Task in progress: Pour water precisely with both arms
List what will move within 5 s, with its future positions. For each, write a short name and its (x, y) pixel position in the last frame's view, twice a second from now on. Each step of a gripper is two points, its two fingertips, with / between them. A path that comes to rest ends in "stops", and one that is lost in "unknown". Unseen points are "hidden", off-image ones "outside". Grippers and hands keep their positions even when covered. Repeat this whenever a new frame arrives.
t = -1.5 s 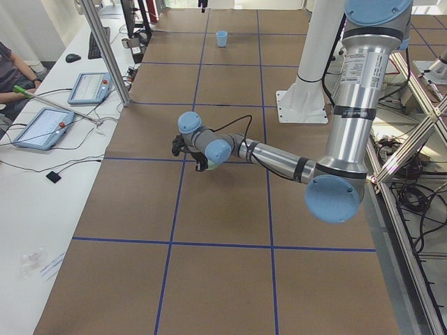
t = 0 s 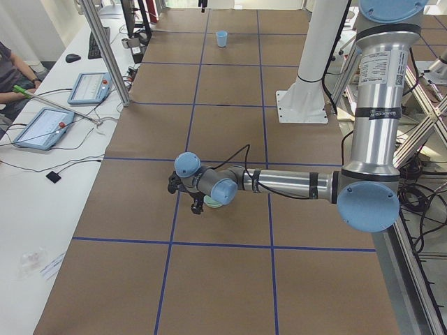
robot's left gripper: (202, 210)/(207, 194) (186, 218)/(192, 198) (170, 222)/(177, 200) (168, 220)/(173, 196) (176, 229)/(183, 204) (180, 232)/(187, 207) (189, 235)/(195, 210) (193, 240)/(199, 215) (196, 244)/(201, 219) (197, 240)/(201, 216) (196, 240)/(201, 215)
robot's right gripper: (204, 15)/(201, 9) (202, 14)/(200, 9) (205, 11)/(204, 5) (211, 12)/(211, 7) (213, 14)/(213, 7) stops

